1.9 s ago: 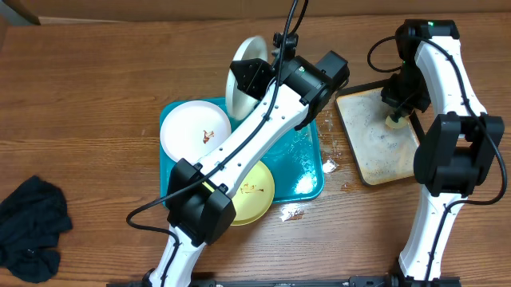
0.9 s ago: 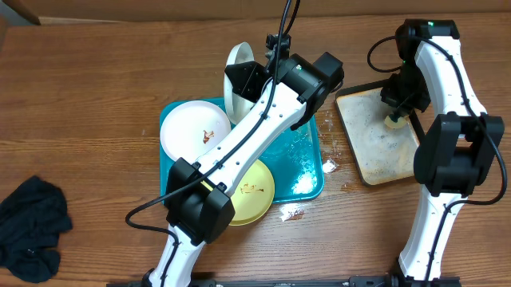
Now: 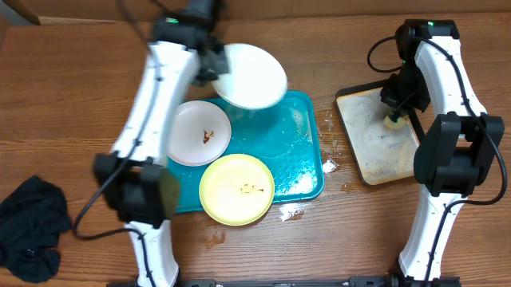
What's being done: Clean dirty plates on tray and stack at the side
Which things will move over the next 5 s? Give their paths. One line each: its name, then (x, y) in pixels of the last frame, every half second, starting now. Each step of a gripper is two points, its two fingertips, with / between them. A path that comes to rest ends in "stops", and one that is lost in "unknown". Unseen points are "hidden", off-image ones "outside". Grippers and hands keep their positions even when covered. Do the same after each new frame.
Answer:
white plate: (249, 76) (170, 83) (135, 114) (120, 122) (105, 130) (97, 135) stops
yellow-green sponge: (394, 120) (392, 120) (391, 120) (391, 120) (391, 120) (390, 120) (386, 120) stops
robot's left gripper: (207, 75)/(207, 75) (120, 90)/(120, 89) (106, 137)/(107, 137) (69, 161)/(69, 161) (76, 159)/(89, 143) (97, 133)/(111, 120) (145, 123)/(165, 115) (154, 133)/(174, 130) (157, 140)/(176, 137) (161, 146)/(178, 142) (159, 145)/(178, 140)
robot's right gripper: (399, 117)/(399, 118) (395, 117)/(396, 117) (395, 117)/(395, 117) (395, 118)/(395, 118) (395, 119)/(395, 119) (395, 119)/(395, 119) (388, 118)/(389, 118) (384, 117)/(385, 117) stops

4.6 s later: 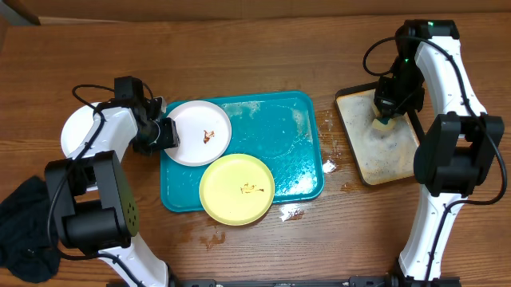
pale pink plate: (196, 133) (196, 133) (196, 133) (196, 133) (197, 133) (203, 133) (214, 132) (214, 132) (214, 132) (214, 132) (219, 134)
yellow plate: (237, 190) (237, 190) (237, 190) (237, 190) (237, 190) (240, 191) (244, 195) stops
robot's left gripper: (161, 146)/(178, 142) (157, 139)/(176, 134) (158, 133)/(174, 129) (184, 138)/(202, 135) (197, 142)/(215, 139) (215, 140)/(233, 140) (222, 139)/(244, 140) (205, 117)/(225, 116) (166, 125)/(187, 121) (171, 129)/(192, 126) (186, 141)/(192, 140)

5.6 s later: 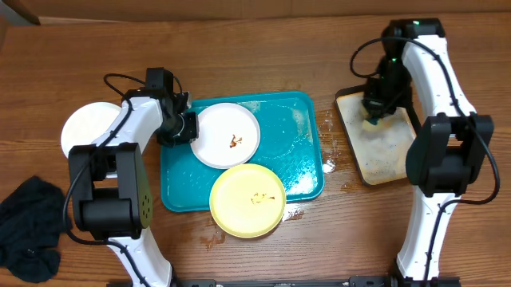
pale pink plate: (225, 136) (228, 136) (228, 128) (228, 128) (228, 129) (226, 129) (230, 128) (234, 128) (232, 131) (237, 131) (238, 131)
yellow-green sponge: (372, 119) (306, 121) (234, 134) (257, 126) (244, 133) (230, 145) (238, 140) (251, 129) (220, 140) (232, 137) (252, 126)
robot's left gripper: (193, 139)/(193, 139) (196, 139)/(196, 139) (195, 133)/(196, 133) (195, 134)/(195, 134) (195, 134)/(195, 134) (192, 133)/(192, 133) (196, 135)/(196, 135) (199, 136)/(199, 136) (197, 136)/(197, 136) (202, 137)/(202, 137) (204, 136)/(204, 136)
robot's right gripper: (372, 119)/(373, 119) (308, 119)/(308, 119) (237, 141)/(237, 141) (261, 122)/(261, 122) (244, 140)/(244, 140) (220, 146)/(220, 146) (250, 136)/(250, 136) (257, 126)/(258, 126) (216, 136)/(217, 136) (240, 135)/(240, 135) (262, 124)/(262, 124)

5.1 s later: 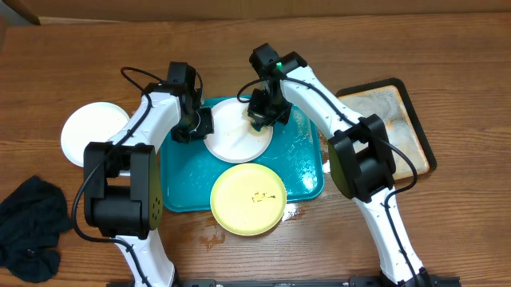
pale pink plate: (238, 131) (229, 131) (231, 129) (236, 128) (235, 129) (220, 124) (193, 113) (184, 111) (179, 106) (171, 96) (163, 87)
yellow-green sponge: (255, 124) (216, 147) (243, 142) (258, 125) (262, 116) (281, 106) (299, 105) (306, 103) (316, 101) (330, 99) (343, 96)
robot's left gripper: (203, 136)/(203, 136) (195, 135)/(195, 135) (197, 135)/(197, 135) (201, 137)/(201, 137) (200, 138)/(200, 138) (189, 123)/(189, 123) (151, 107)/(151, 107) (164, 96)/(164, 96) (169, 90)/(169, 90) (157, 81)/(157, 81) (149, 79)/(149, 79)
robot's right gripper: (260, 125)/(260, 125) (215, 147)/(216, 147) (246, 143)/(247, 143) (264, 128)/(264, 128) (258, 108)/(258, 108) (286, 104)/(286, 104) (303, 99)/(303, 99) (309, 99)/(309, 99) (313, 98)/(314, 98) (339, 93)/(339, 93) (347, 92)/(347, 92)

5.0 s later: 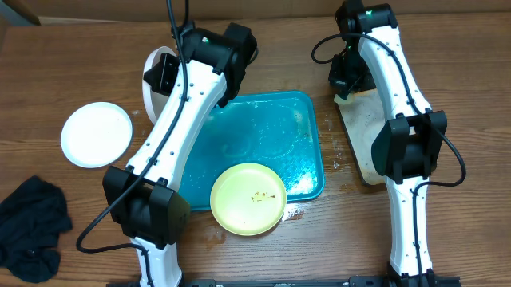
pale pink plate: (163, 87) (199, 89) (196, 91) (198, 92) (207, 96) (230, 101) (191, 84) (101, 104) (95, 136) (86, 129) (95, 133)
robot's left gripper: (149, 79)/(149, 79) (184, 78)/(184, 78) (182, 79)/(182, 79) (182, 79)/(182, 79) (187, 88)/(187, 88) (209, 95)/(209, 95) (151, 93)/(151, 93) (69, 124)/(69, 124) (67, 164)/(67, 164) (65, 161)/(65, 161) (65, 161)/(66, 158)
robot's right gripper: (347, 92)/(347, 92) (347, 92)/(347, 92) (347, 93)/(347, 93) (347, 93)/(347, 93) (347, 93)/(347, 93) (348, 95)/(348, 96) (347, 98)/(348, 98) (343, 99)/(343, 99) (341, 99)/(341, 99) stops

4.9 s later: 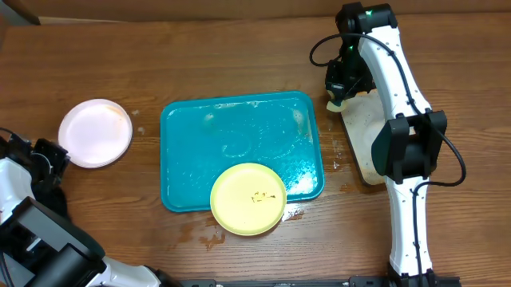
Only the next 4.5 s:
yellow plate: (248, 199) (248, 199) (248, 199) (248, 199) (248, 199) (248, 199) (248, 199) (250, 202) (255, 196) (242, 169)
yellow-green sponge: (336, 103) (337, 103) (361, 109) (376, 114) (377, 117) (378, 119) stops
robot's left gripper: (65, 161)/(67, 159) (93, 149)/(96, 145) (177, 128)/(186, 124) (199, 134)/(209, 132) (204, 132)/(208, 131) (205, 154)/(214, 154) (210, 192)/(222, 194) (208, 196)/(220, 198) (218, 192)/(218, 192) (208, 171)/(208, 171)
robot's right gripper: (339, 100)/(339, 100) (340, 99)/(340, 99) (361, 96)/(361, 96) (376, 127)/(376, 127) (375, 128)/(376, 128) (381, 119)/(382, 119) stops

